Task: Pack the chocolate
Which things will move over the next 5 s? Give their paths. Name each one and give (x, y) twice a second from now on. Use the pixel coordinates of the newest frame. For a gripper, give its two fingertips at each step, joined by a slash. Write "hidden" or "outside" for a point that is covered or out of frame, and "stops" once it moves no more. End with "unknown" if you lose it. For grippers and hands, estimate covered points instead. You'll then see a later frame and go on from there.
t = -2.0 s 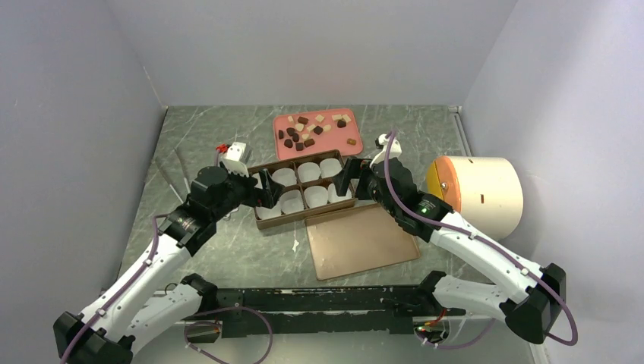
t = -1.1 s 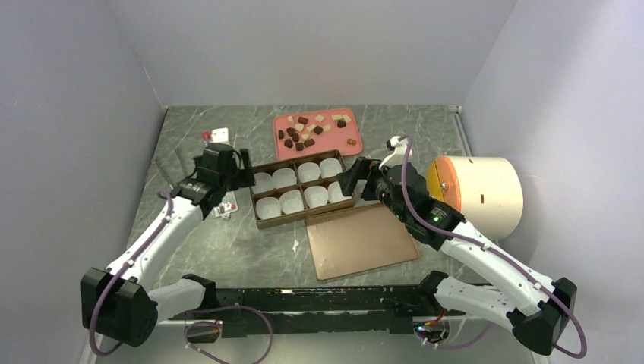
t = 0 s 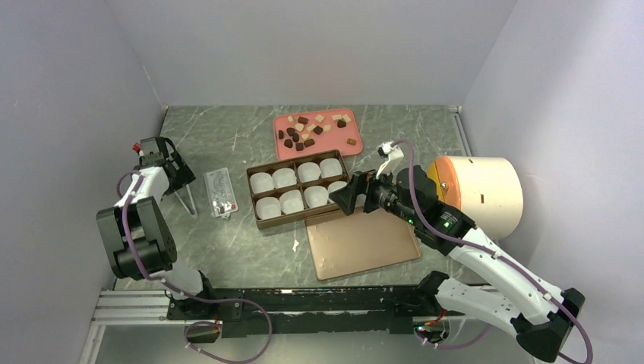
metal tongs: (178, 181) (178, 181) (178, 181) (179, 181) (181, 181) (185, 181) (190, 183) (189, 160) (227, 136) (259, 131) (264, 131)
robot's left gripper: (162, 198)/(187, 183) (170, 196)/(194, 181) (172, 198)/(195, 183) (172, 195)/(191, 183) (174, 190)/(191, 180) (178, 187)/(191, 179) (184, 189)/(196, 183) (186, 166)/(197, 161) (219, 142)/(232, 140) (251, 135)/(264, 137) (256, 138)/(270, 142)

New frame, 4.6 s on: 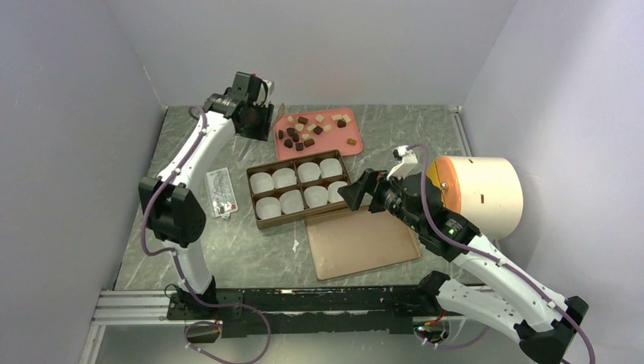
metal tongs: (262, 131) (265, 131) (269, 132) (269, 135) (270, 134) (270, 134) (271, 134) (270, 136) (267, 137) (267, 138) (284, 153)
robot's left gripper: (253, 136)/(266, 139) (257, 138)/(270, 142) (259, 141)/(272, 145) (261, 142)/(273, 146) (264, 142)/(275, 145) (264, 142)/(274, 145) (265, 141)/(274, 144) (265, 143)/(274, 146) (261, 142)/(269, 145) (264, 143)/(272, 145) (281, 153)/(289, 157)
robot's right gripper: (340, 188)/(365, 187) (336, 192)/(361, 190) (343, 191)/(369, 191) (349, 189)/(375, 191) (350, 187)/(375, 189) (349, 187)/(374, 189) (350, 186)/(375, 189) (351, 186)/(376, 188) stops

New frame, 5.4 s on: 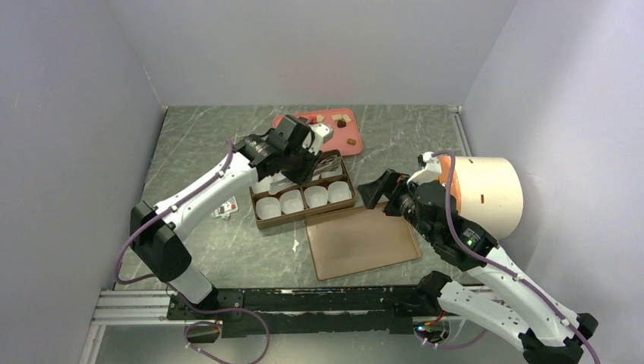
metal tongs: (305, 174) (309, 186) (311, 190) (314, 190) (314, 186) (312, 159) (290, 146) (280, 142) stops
dark almond-shaped chocolate: (334, 161) (337, 175) (340, 181) (341, 185) (341, 196) stops
robot's left gripper: (303, 174)/(310, 179) (306, 188)/(313, 193) (308, 191)/(315, 197) (309, 193)/(315, 198) (309, 191)/(317, 197) (309, 155)/(318, 161) (275, 140)/(284, 144) (272, 147)/(281, 150) stops

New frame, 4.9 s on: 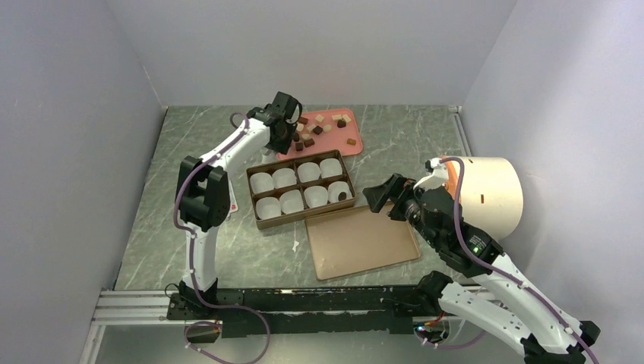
metal tongs: (281, 146) (280, 146) (279, 145) (279, 144) (293, 157) (294, 189) (294, 195) (294, 197) (295, 196) (296, 195) (300, 183)
dark round chocolate: hidden hidden hidden hidden (315, 147) (320, 180) (318, 188) (317, 190) (316, 193) (314, 198) (314, 198)
robot's left gripper: (272, 149)/(282, 152) (273, 149)/(281, 152) (271, 148)/(280, 151) (272, 145)/(281, 149) (289, 155)/(298, 160) (293, 190)/(301, 196) (292, 196)/(301, 202) stops

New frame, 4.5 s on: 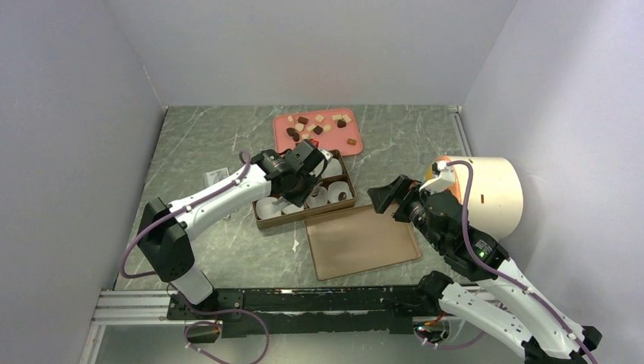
metal tongs: (296, 195) (300, 182) (304, 170) (300, 155) (289, 147) (279, 140) (280, 141) (283, 145) (284, 142) (284, 144) (281, 148)
robot's left gripper: (291, 195)/(300, 201) (291, 195)/(300, 201) (293, 190)/(303, 196) (293, 151)/(303, 155) (281, 143)/(291, 146) (271, 143)/(281, 145) (273, 144)/(284, 146) (276, 145)/(286, 148) (277, 142)/(287, 145) (278, 143)/(287, 146) (275, 137)/(284, 140)

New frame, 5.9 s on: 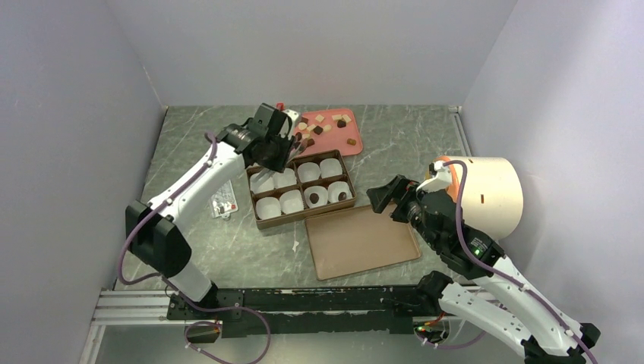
metal tongs: (279, 165) (267, 178) (256, 190) (260, 201) (264, 203) (265, 204) (266, 204) (268, 186) (284, 156) (283, 141) (279, 135)
dark round chocolate: (299, 146) (291, 162) (283, 178) (286, 190) (289, 192) (288, 197) (290, 204) stops
robot's left gripper: (273, 163)/(283, 167) (263, 177)/(274, 181) (257, 197)/(268, 201) (258, 207)/(267, 212) (260, 207)/(270, 212) (261, 206)/(271, 211) (261, 206)/(272, 211) (266, 192)/(275, 196) (284, 151)/(293, 154) (277, 141)/(286, 144) (277, 138)/(286, 141)

